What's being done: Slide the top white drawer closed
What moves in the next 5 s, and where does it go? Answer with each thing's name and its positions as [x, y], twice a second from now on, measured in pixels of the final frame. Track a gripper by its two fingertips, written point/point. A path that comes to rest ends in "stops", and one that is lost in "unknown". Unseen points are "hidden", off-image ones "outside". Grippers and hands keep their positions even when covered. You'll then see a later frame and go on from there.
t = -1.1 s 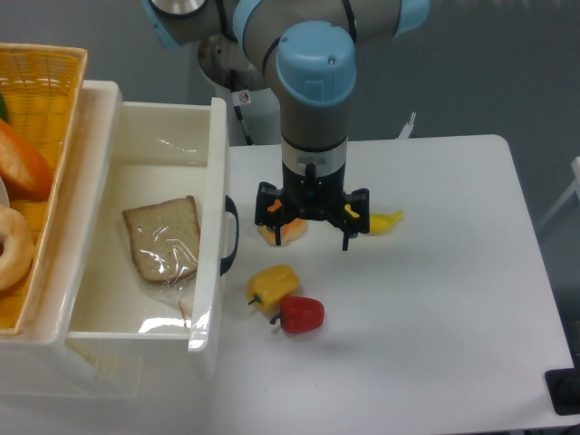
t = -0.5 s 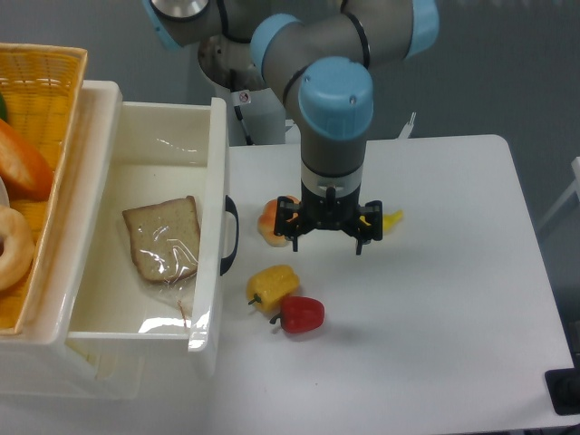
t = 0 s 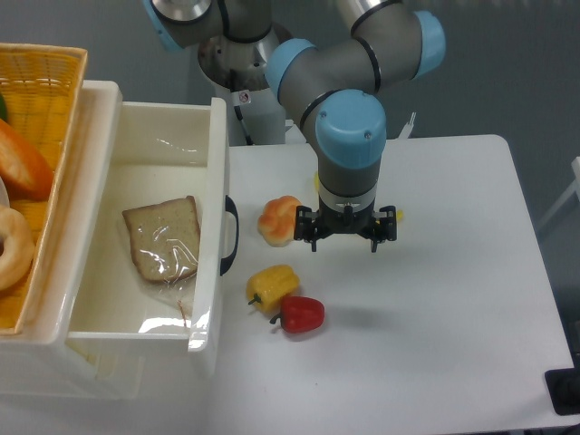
top white drawer: [156, 227] [156, 227] [155, 227] [148, 228] [135, 230] [120, 229] [109, 227] [100, 227] stops
plastic-wrapped bread slice: [164, 240] [164, 240] [164, 240] [156, 241] [137, 243] [113, 240] [94, 238] hidden hidden hidden hidden
gripper: [373, 246]/[318, 246] [348, 255]/[296, 257] [314, 263]/[262, 265] [298, 266]/[246, 266] [279, 268]/[226, 265] [255, 270]/[201, 263] [233, 270]/[179, 260] [221, 269]/[166, 259] [222, 269]/[168, 259] [360, 256]/[303, 255] [456, 200]/[398, 197]

